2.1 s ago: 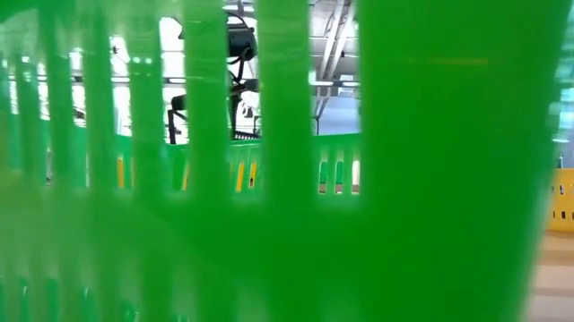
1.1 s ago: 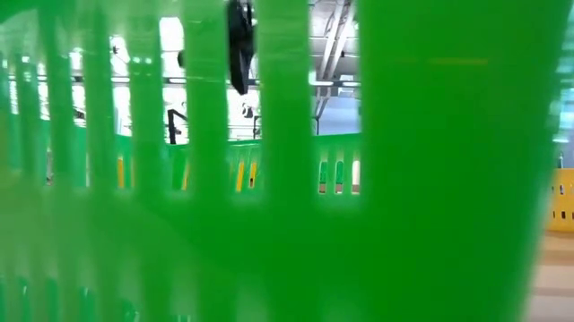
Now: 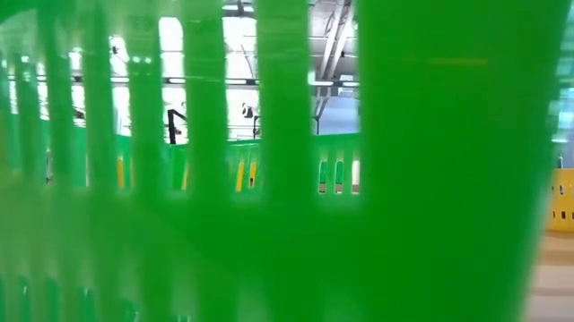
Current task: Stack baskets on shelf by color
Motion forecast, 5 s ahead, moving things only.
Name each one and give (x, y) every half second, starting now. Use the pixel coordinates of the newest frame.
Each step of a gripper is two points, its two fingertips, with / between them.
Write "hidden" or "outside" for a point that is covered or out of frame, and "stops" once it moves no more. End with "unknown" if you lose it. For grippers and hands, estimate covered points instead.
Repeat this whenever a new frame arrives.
left gripper: outside (235, 55)/(243, 56) (242, 59)/(249, 58) (241, 58)/(248, 57) (239, 55)/(246, 54) (236, 52)/(244, 52) (241, 52)/(249, 51) (255, 58)/(266, 55) (259, 60)/(270, 56) (263, 66)/(276, 61) (265, 68)/(279, 63)

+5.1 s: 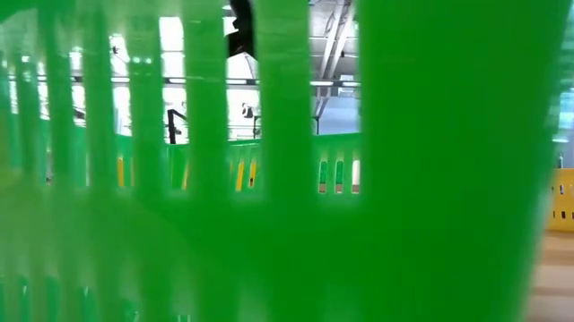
yellow perforated basket: (563, 199) (559, 181) (554, 163) (552, 158) (545, 179) hidden hidden hidden hidden hidden hidden
right gripper: outside outside outside outside outside outside (250, 90)/(257, 89) (227, 92)/(238, 92) (216, 114)/(230, 114) (241, 124)/(249, 123) (242, 138)/(251, 137)

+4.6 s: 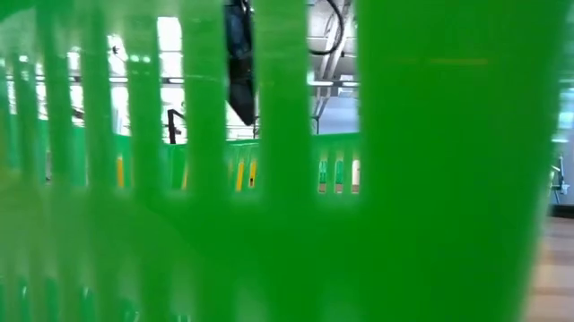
right gripper: (248, 125)/(255, 123) (241, 142)/(251, 141) (234, 158)/(246, 158) (223, 161)/(237, 161) (222, 145)/(236, 145) (278, 131)/(292, 130) (335, 116)/(349, 115) (302, 101)/(316, 94) (306, 89)/(322, 84) (315, 118)/(321, 117) (316, 145)/(324, 144)

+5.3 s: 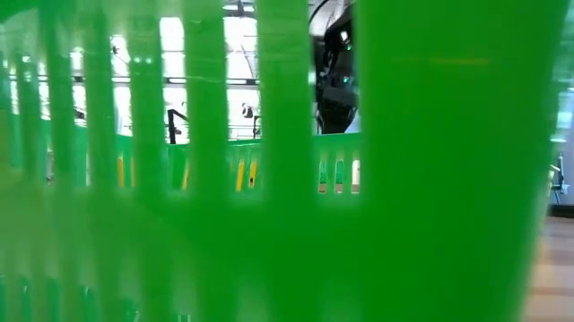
yellow perforated basket: (193, 173) (193, 173) (193, 173) (193, 173) (193, 173) (193, 173) (193, 173) (193, 173) (215, 173) (244, 173) (277, 162)
left gripper: outside outside outside outside outside (212, 25)/(228, 23) (240, 123)/(251, 121) (255, 143)/(274, 144) (263, 151)/(280, 152) (269, 163)/(282, 163) (283, 160)/(292, 160)
right gripper: (317, 162)/(326, 162) (309, 175)/(321, 175) (298, 152)/(309, 152) (297, 117)/(308, 117) (297, 97)/(308, 97) outside outside outside outside outside outside

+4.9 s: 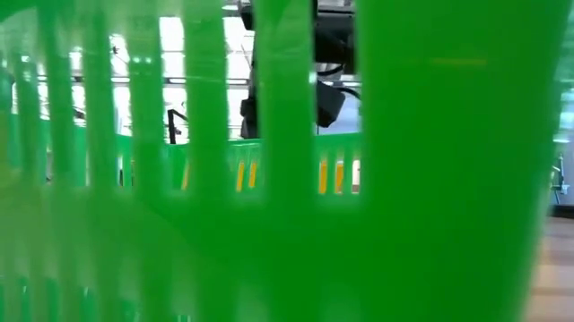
yellow perforated basket: (266, 173) (319, 118) (358, 77) (361, 76) (364, 92) (367, 108) (369, 130) (370, 145) (370, 149) (370, 151) (370, 161)
left gripper: (274, 172)/(283, 172) (318, 114)/(325, 113) (349, 72)/(354, 71) (343, 75)/(347, 75) (339, 94)/(343, 94) (334, 113)/(340, 113) (333, 132)/(338, 132) (332, 143)/(338, 143) (331, 146)/(336, 146) (329, 148)/(335, 148) (330, 148)/(343, 144)

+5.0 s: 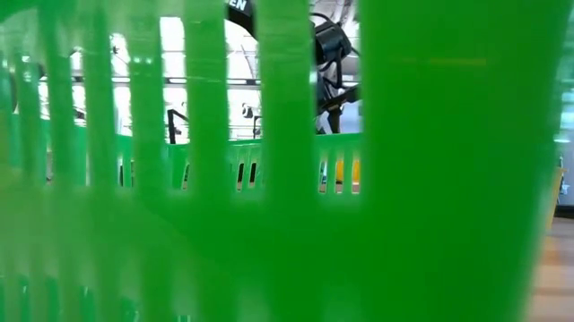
left gripper: (330, 148)/(343, 144) (342, 133)/(354, 128) (319, 96)/(332, 91) (335, 127)/(344, 124) (337, 143)/(346, 140) (333, 147)/(343, 143) (338, 143)/(348, 140) (344, 139)/(353, 138) (347, 137)/(356, 137) (343, 140)/(353, 139) (330, 148)/(343, 146)

